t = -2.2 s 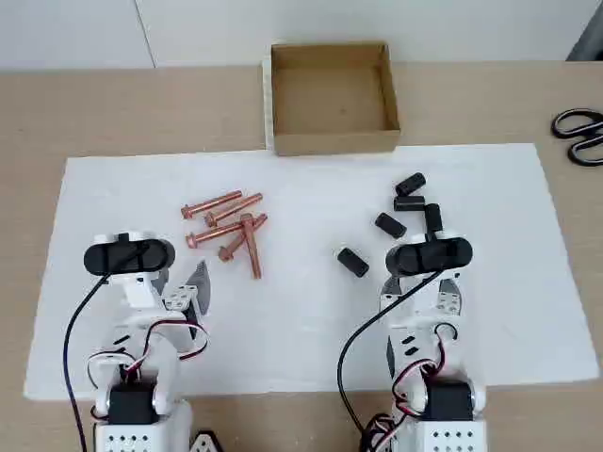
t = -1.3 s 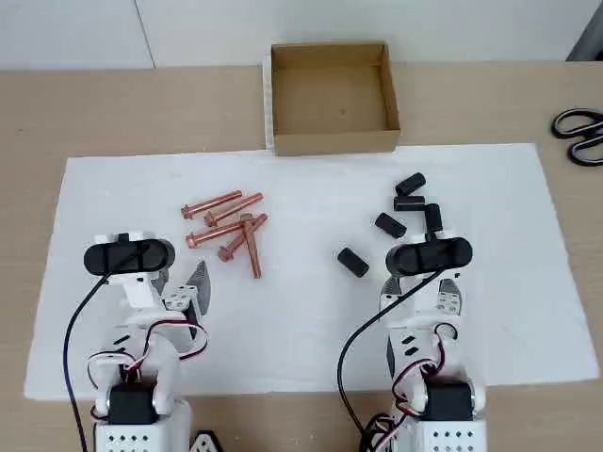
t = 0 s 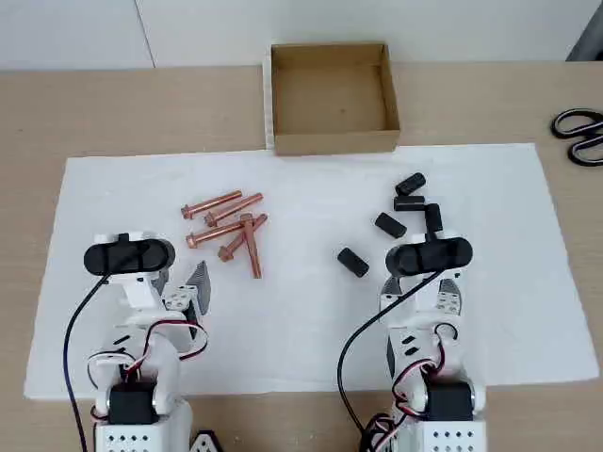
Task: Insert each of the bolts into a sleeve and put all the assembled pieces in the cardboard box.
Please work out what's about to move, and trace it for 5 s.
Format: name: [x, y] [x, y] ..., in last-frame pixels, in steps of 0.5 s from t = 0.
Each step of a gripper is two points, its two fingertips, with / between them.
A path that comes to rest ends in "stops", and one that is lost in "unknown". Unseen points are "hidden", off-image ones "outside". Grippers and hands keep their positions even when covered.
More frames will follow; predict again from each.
black sleeve: [353, 262] [353, 262] [353, 262] [353, 262] [353, 262] hidden hidden [353, 262] hidden [355, 263] [361, 248]
left gripper: [166, 262]/[204, 261] [164, 270]/[203, 270] [113, 244]/[158, 237] [127, 238]/[169, 231] [132, 242]/[172, 231] [131, 239]/[171, 227] [134, 244]/[173, 233] [136, 250]/[175, 238] [136, 250]/[175, 238] [136, 250]/[175, 238] [148, 239]/[188, 234]
right gripper: [396, 274]/[445, 277] [397, 276]/[446, 278] [443, 250]/[502, 254] [391, 247]/[441, 241] [352, 262]/[394, 246] [333, 281]/[371, 256] [332, 278]/[370, 254] [331, 275]/[368, 251] [340, 278]/[366, 256] [346, 272]/[364, 257] [351, 254]/[370, 242]

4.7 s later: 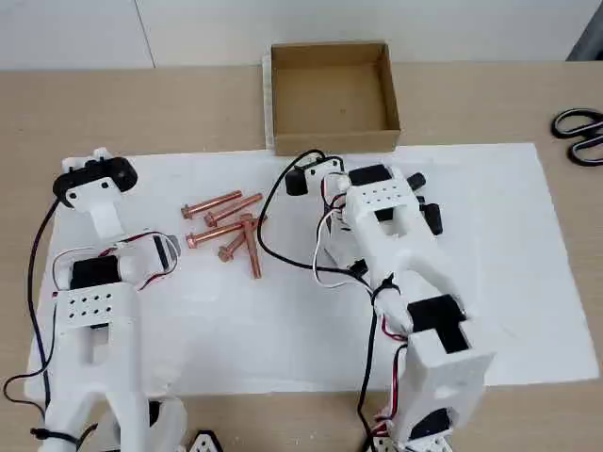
copper bolt: [252, 246] [252, 246] [252, 246] [252, 246] [252, 246] [261, 250] [222, 229] [144, 256] [161, 259] [188, 267] [198, 279]
copper bolt: [242, 237] [242, 237] [242, 237] [242, 237] [242, 237] hidden [254, 245] stops
black sleeve: [356, 265] [365, 237] [381, 231] [397, 226] [403, 223] stops
left gripper: [136, 250]/[175, 238] [155, 232]/[197, 232] [191, 234]/[231, 236] [226, 237]/[264, 241] [242, 243]/[278, 248] [253, 249]/[271, 251] [215, 228]/[231, 230] [138, 261]/[153, 263] [155, 262]/[170, 265] [180, 267]/[195, 273] [185, 270]/[207, 276]
right gripper: [347, 270]/[365, 257] [354, 244]/[374, 232] [370, 239]/[391, 227] [386, 234]/[407, 222] [392, 232]/[414, 220] stops

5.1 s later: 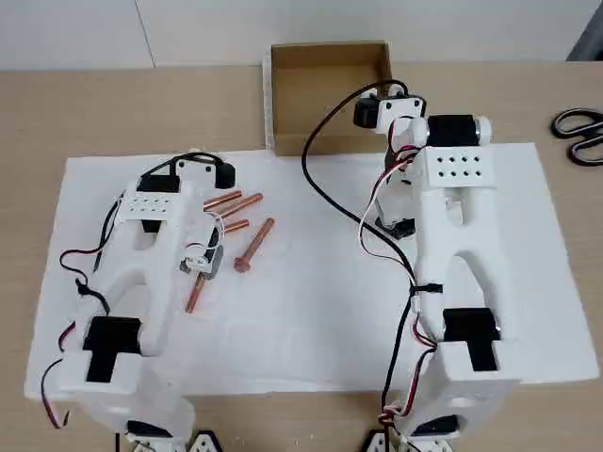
copper bolt: [200, 282] [198, 282] [198, 282] [206, 288] [196, 268] [189, 253] [192, 241] [207, 199] [250, 155] [302, 157] [326, 186]
black sleeve: [403, 224] [403, 224] [403, 224] [403, 224] [419, 208] [432, 237] [410, 244] [373, 230] [356, 236] [348, 245] [339, 251]
left gripper: [186, 270]/[208, 277] [188, 264]/[210, 270] [194, 265]/[210, 270] [204, 272]/[220, 279] [192, 258]/[208, 263] [185, 248]/[200, 251] [186, 231]/[202, 234] [199, 187]/[219, 188] [239, 146]/[263, 147] [291, 147]/[313, 150] [315, 177]/[336, 181]
right gripper: [392, 233]/[414, 221] [392, 233]/[414, 221] [392, 233]/[414, 221] [392, 233]/[414, 221] [407, 216]/[431, 205] [418, 240]/[446, 231] [396, 243]/[422, 235] [360, 228]/[385, 222] [342, 235]/[366, 230] [335, 245]/[358, 238] [327, 252]/[351, 244]

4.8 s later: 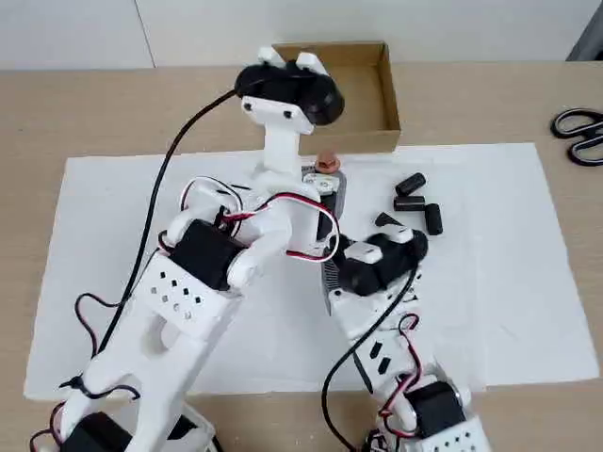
copper bolt: [326, 182] [325, 193] [325, 203] [322, 205] [324, 208] [323, 219] [326, 230] [326, 236] [328, 245] [331, 255] [348, 252]
left gripper: [316, 172]/[336, 176] [315, 184]/[336, 188] [314, 194]/[335, 197] [312, 196]/[333, 198] [314, 199]/[334, 201] [313, 210]/[333, 213] [315, 223]/[336, 226] [315, 229]/[337, 234] [309, 234]/[338, 240] [265, 218]/[309, 222] [184, 208]/[232, 206]

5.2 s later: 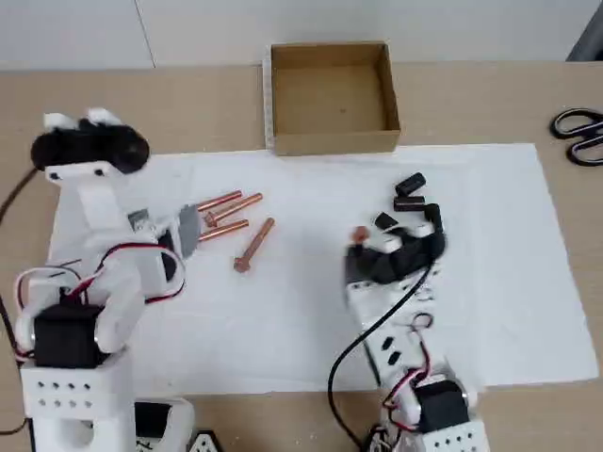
copper bolt: [360, 250] [384, 173] [370, 87] [365, 81] [365, 97] [365, 113] stops
black sleeve: [359, 257] [386, 183] [372, 92] [367, 88] [366, 106] [366, 123] stops
left gripper: [144, 210]/[193, 204] [139, 222]/[190, 222] [139, 224]/[189, 226] [140, 226]/[190, 228] [142, 229]/[191, 231] [143, 232]/[192, 234] stops
right gripper: [348, 254]/[370, 249] [374, 184]/[397, 178] [362, 94]/[383, 89] [360, 68]/[388, 63] [363, 60]/[400, 54] [367, 51]/[412, 45] [384, 106]/[427, 104] [402, 162]/[442, 162] [416, 208]/[454, 211] [417, 218]/[453, 219] [419, 228]/[452, 227]

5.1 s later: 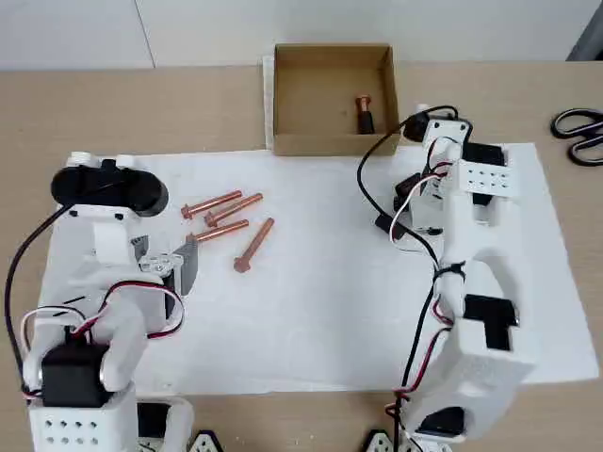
black sleeve: [433, 219] [433, 219] [433, 220] [431, 222] [429, 224] [431, 224] [433, 223] [447, 210] [472, 205] [482, 207] [482, 208]
left gripper: [146, 235]/[194, 236] [146, 235]/[194, 236] [146, 235]/[194, 236] [146, 235]/[194, 236] [146, 235]/[194, 236] [146, 235]/[194, 236] [146, 235]/[194, 236] [147, 231]/[194, 234] [169, 231]/[212, 236] [201, 234]/[238, 242] [230, 238]/[262, 250]
right gripper: [419, 230]/[451, 229] [419, 229]/[450, 228] [419, 227]/[448, 228] [419, 226]/[446, 227] [418, 225]/[444, 226] [421, 225]/[444, 226] [422, 224]/[443, 225] [436, 211]/[458, 212] [460, 206]/[484, 209] [469, 207]/[494, 212] [470, 208]/[494, 213]

